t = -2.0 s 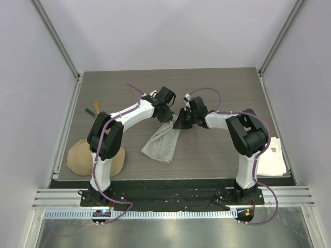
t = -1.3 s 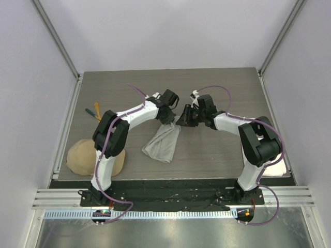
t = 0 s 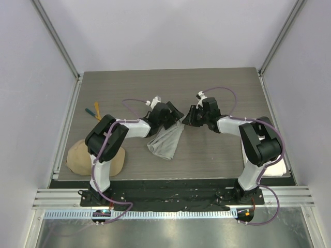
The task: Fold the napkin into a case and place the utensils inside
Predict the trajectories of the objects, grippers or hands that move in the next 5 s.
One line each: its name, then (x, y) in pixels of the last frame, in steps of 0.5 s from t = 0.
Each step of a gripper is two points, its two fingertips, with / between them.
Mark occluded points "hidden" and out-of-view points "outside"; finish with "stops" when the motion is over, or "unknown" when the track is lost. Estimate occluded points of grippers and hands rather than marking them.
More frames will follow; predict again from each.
robot's left gripper: (175, 122)/(183, 115) (176, 123)/(178, 122) (176, 124)/(181, 120) (177, 124)/(179, 122) (178, 125)/(181, 123) (178, 127)/(181, 124) (178, 127)/(182, 124) (179, 115)/(184, 116) (174, 126)/(180, 130) (175, 126)/(181, 131) (180, 126)/(183, 128)
robot's right gripper: (183, 122)/(186, 122) (188, 108)/(191, 109) (178, 117)/(182, 118) (175, 120)/(180, 121) (177, 122)/(182, 122) (176, 123)/(182, 124) (180, 125)/(180, 125) (181, 126)/(181, 126) (180, 124)/(180, 124) stops

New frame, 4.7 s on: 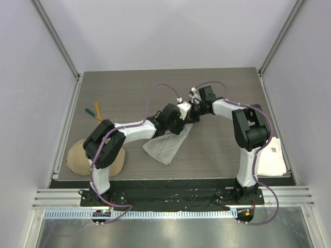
robot's left gripper: (179, 126)/(183, 129) (181, 126)/(182, 127) (182, 128)/(182, 128) (181, 127)/(182, 127) (182, 127)/(182, 127) (182, 127)/(183, 127) (182, 128)/(182, 127) (182, 127)/(182, 127) (182, 127)/(182, 127) (184, 127)/(184, 127) (186, 127)/(187, 127)
robot's right gripper: (179, 123)/(179, 123) (180, 123)/(180, 123) (184, 115)/(188, 116) (185, 127)/(189, 127) (187, 126)/(190, 125) (185, 127)/(188, 126) (187, 127)/(188, 127) (186, 127)/(186, 127) (183, 124)/(183, 124) (186, 125)/(186, 125) (186, 124)/(186, 124)

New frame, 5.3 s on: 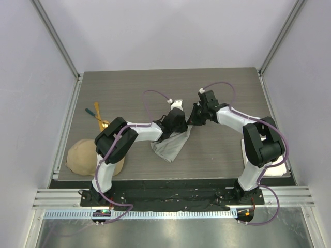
grey cloth napkin: (171, 143) (171, 143) (171, 142) (171, 143) (170, 145) (169, 146) (169, 147) (169, 147) (169, 147) (171, 149) (173, 151)
robot's left gripper: (186, 126)/(187, 126) (187, 127)/(191, 127) (188, 128)/(192, 129) (188, 130)/(192, 131) (187, 131)/(192, 132) (184, 133)/(191, 134) (185, 135)/(188, 136) (176, 130)/(181, 134) (178, 134)/(183, 141) (184, 134)/(184, 134) (186, 140)/(186, 140)
robot's right gripper: (187, 124)/(187, 124) (191, 125)/(191, 125) (191, 125)/(191, 125) (188, 126)/(188, 126) (187, 128)/(187, 128) (186, 130)/(186, 130) stops

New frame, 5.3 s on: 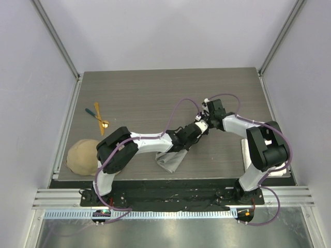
robot's left gripper: (187, 140)/(187, 140) (185, 138)/(185, 138) (186, 139)/(187, 139) (186, 134)/(187, 135) (185, 136)/(185, 136) (190, 134)/(190, 134) (191, 135)/(191, 135) (191, 136)/(191, 136) (192, 137)/(192, 137) (196, 137)/(196, 137) (196, 139)/(196, 139)
robot's right gripper: (188, 133)/(188, 133) (190, 132)/(190, 132) (189, 133)/(190, 133) (192, 133)/(192, 134) (192, 133)/(192, 134) (192, 133)/(192, 133) (191, 132)/(193, 133) (195, 127)/(199, 130) (202, 138)/(202, 139) (201, 142)/(201, 142) (200, 142)/(200, 142)

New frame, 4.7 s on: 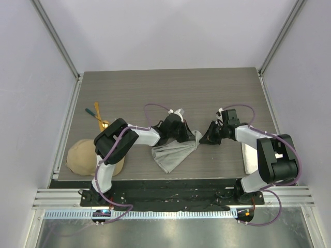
robot's left gripper: (196, 139)/(196, 139) (196, 139)/(196, 139) (193, 139)/(193, 139) (194, 139)/(194, 139) (196, 139)/(196, 139) (194, 139)/(194, 139) (197, 140)/(197, 140) (193, 137)/(195, 137) (186, 121)/(189, 122) (188, 136)/(192, 139) (187, 136)/(191, 139)
robot's right gripper: (200, 142)/(200, 142) (200, 142)/(200, 142) (200, 142)/(200, 142) (200, 142)/(201, 142) (196, 132)/(196, 132) (194, 136)/(194, 137) (194, 136)/(194, 136) (190, 127)/(190, 127) (194, 130)/(195, 131) (202, 142)/(205, 143) (202, 142)/(204, 143)

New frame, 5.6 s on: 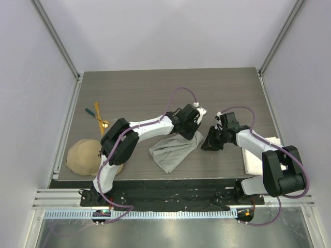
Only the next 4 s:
robot's left gripper: (190, 136)/(192, 138) (190, 136)/(191, 137) (193, 128)/(193, 128) (192, 129)/(192, 129) (192, 131)/(192, 131) (192, 131)/(192, 131) (193, 133)/(193, 133) (193, 134)/(193, 134) (196, 122)/(196, 122)
robot's right gripper: (202, 148)/(204, 149) (199, 148)/(201, 149) (196, 138)/(197, 139) (194, 133)/(195, 133) (196, 132)/(197, 133) (190, 119)/(190, 119) (184, 126)/(185, 126) (187, 132)/(187, 132) (187, 132)/(187, 132)

